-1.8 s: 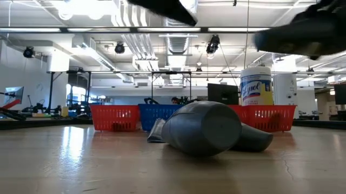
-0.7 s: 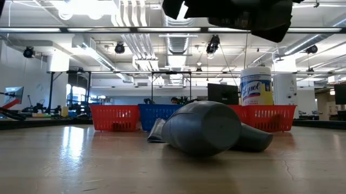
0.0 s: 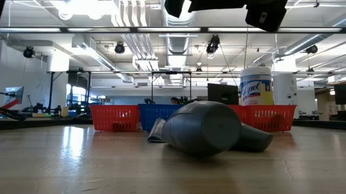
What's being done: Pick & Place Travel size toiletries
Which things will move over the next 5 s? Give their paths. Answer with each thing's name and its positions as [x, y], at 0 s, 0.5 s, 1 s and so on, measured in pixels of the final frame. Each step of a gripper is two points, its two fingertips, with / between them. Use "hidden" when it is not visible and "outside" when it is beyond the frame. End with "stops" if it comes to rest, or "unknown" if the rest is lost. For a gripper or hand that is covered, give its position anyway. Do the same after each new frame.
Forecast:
gray tapered bottle: [237, 1] hidden hidden hidden hidden hidden hidden hidden [252, 6] [258, 46] [246, 105]
robot's left gripper: outside/[243, 3] outside outside outside outside outside outside outside outside outside [239, 19]/[240, 20]
robot's right gripper: outside/[250, 5] outside/[247, 6] outside/[246, 11] outside outside outside outside outside outside outside outside/[290, 28]

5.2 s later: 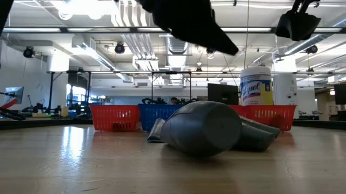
gray tapered bottle: [237, 127] [228, 104] [219, 81] [149, 54] [123, 101] [115, 119] stops
gray tapered bottle: [225, 132] [222, 131] [219, 130] [218, 130] [218, 130] [218, 130] [218, 130] [218, 130] [218, 115] [180, 60] [118, 86]
gray tapered bottle: [201, 129] [195, 129] [190, 130] stops
robot's left gripper: [237, 51]/[238, 52] [232, 126]/[226, 137] [226, 125]/[222, 132] [147, 65]/[161, 63] [120, 101]/[137, 99] [116, 94]/[135, 91] [175, 44]/[175, 31] [209, 99]/[204, 102] [209, 134]/[204, 142] [157, 50]/[171, 47] [116, 103]/[132, 99]
robot's right gripper: outside/[295, 41] outside/[307, 42] outside/[310, 40] outside/[297, 33] outside/[299, 34] outside/[296, 35] [345, 1]/[314, 45] outside/[336, 48] outside/[337, 44] outside/[324, 47] [339, 9]/[314, 49]

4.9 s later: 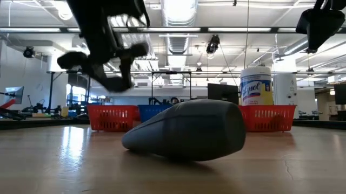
gray tapered bottle: [117, 84] [119, 93] [121, 103] [123, 110] stops
gray tapered bottle: [188, 130] [188, 130] [188, 130] [189, 130] [188, 131] [186, 131] [183, 132] [187, 131] [188, 130] [192, 130] [212, 130]
robot's left gripper: [114, 91]/[131, 87] [115, 106]/[134, 102] [123, 65]/[128, 59] [73, 65]/[62, 54] [63, 57]/[49, 43] [62, 56]/[41, 37] [60, 57]/[14, 34] [42, 51]/outside [39, 52]/outside [38, 55]/outside [40, 57]/outside
robot's right gripper: [339, 9]/[313, 49] [339, 8]/[315, 49] outside/[306, 53] [200, 37]/[226, 89] [156, 130]/[203, 145] [165, 133]/[201, 145] [160, 131]/[197, 145] [146, 143]/[186, 149] [135, 144]/[177, 151] [156, 119]/[193, 130] [196, 142]/[228, 146]

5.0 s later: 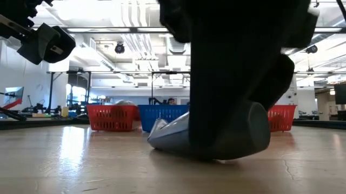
gray tapered bottle: [212, 130] [216, 130] [187, 37] [146, 1] hidden hidden hidden hidden [131, 0] [123, 40] [110, 72]
robot's left gripper: [40, 57]/outside [41, 58]/outside [51, 42]/outside outside outside outside outside outside outside [127, 39]/[124, 43] [113, 74]/[118, 70]
robot's right gripper: [196, 142]/[228, 146] [191, 164]/[216, 155] [175, 39]/[193, 72] outside/[149, 7] outside outside outside outside outside outside outside

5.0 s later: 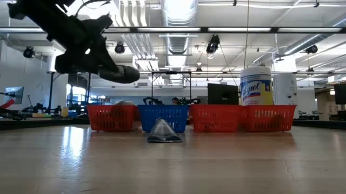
gray tapered bottle: [110, 72] [93, 88] [99, 96] [108, 107] stops
shiny gray squeeze tube: [164, 131] [164, 131] [164, 131] [164, 131] [164, 131] [169, 131] [177, 131] [177, 131] [177, 131] [176, 131] [173, 84]
robot's left gripper: [113, 74]/[118, 70] [100, 92]/[107, 86] [101, 99]/[114, 87] [96, 59]/[99, 46] [62, 66]/[58, 51] [65, 68]/[61, 56] [70, 62]/[62, 50] [111, 52]/[89, 50] [174, 87]/[152, 94] [179, 132]/[159, 137] [157, 110]/[148, 110]
robot's right gripper: outside outside/[212, 5] outside/[215, 7] [156, 70]/[196, 86] [137, 114]/[175, 122] [147, 124]/[175, 128] [146, 103]/[171, 108] [215, 39]/[245, 48] [254, 33]/[286, 43] [253, 32]/[281, 43] [254, 32]/[279, 42]

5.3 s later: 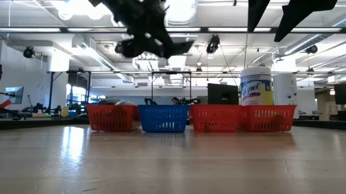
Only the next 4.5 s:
shiny gray squeeze tube: [171, 48] [159, 92] [171, 100] [168, 115] [167, 121] stops
flat dark packet: hidden hidden hidden hidden hidden hidden [330, 72] [305, 49] [273, 20] [254, 3]
robot's left gripper: [170, 57]/[175, 50] [155, 96]/[164, 88] [153, 72]/[160, 60] [150, 73]/[154, 64] [134, 68]/[130, 57] [133, 67]/[131, 55] [135, 62]/[131, 49] outside/[166, 4] outside/[213, 4] [230, 9]/[222, 19]
robot's right gripper: [251, 32]/[276, 42] [246, 31]/[274, 42] [277, 32]/[295, 46] [306, 35]/[317, 53] outside outside outside [265, 11]/[265, 15] [245, 7]/[246, 11] outside/[251, 2]

